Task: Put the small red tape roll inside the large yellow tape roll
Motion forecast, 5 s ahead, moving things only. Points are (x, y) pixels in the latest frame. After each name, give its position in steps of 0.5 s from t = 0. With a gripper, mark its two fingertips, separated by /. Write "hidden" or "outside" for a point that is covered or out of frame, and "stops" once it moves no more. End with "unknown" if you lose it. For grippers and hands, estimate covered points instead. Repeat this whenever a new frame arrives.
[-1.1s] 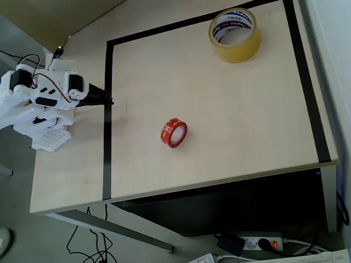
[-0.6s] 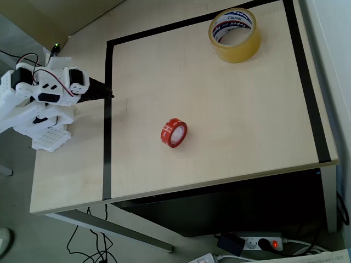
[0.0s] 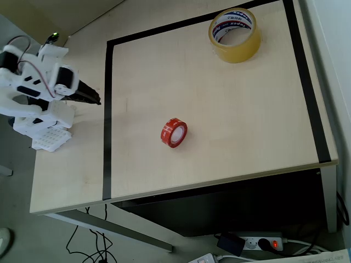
small red tape roll: (174, 133) (174, 133) (174, 133) (174, 133) (174, 133) (172, 128) (171, 117) (178, 102) (189, 77) (205, 59) (215, 58)
gripper: (101, 101)/(101, 101) (116, 108)/(120, 107) (133, 120)/(148, 120) (154, 125)/(170, 126) (161, 129)/(178, 132) (164, 137)/(169, 139) (166, 120)/(171, 120) (170, 116)/(175, 116) (181, 98)/(186, 96) (207, 67)/(211, 63) (219, 61)/(223, 56)

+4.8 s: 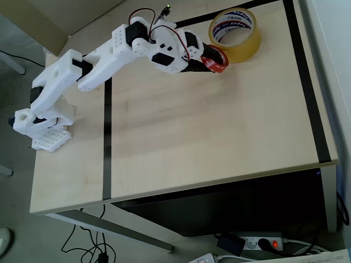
small red tape roll: (214, 59) (216, 58) (184, 22) (208, 5) (224, 20) (239, 32) (239, 36) stops
gripper: (218, 62)/(222, 57) (218, 61)/(222, 56) (185, 18)/(187, 12) (214, 4)/outside (228, 29)/(231, 22) (228, 31)/(235, 14) (206, 42)/(207, 40) (128, 28)/(128, 28) (114, 74)/(114, 73) (118, 95)/(118, 95) (116, 103)/(116, 103)

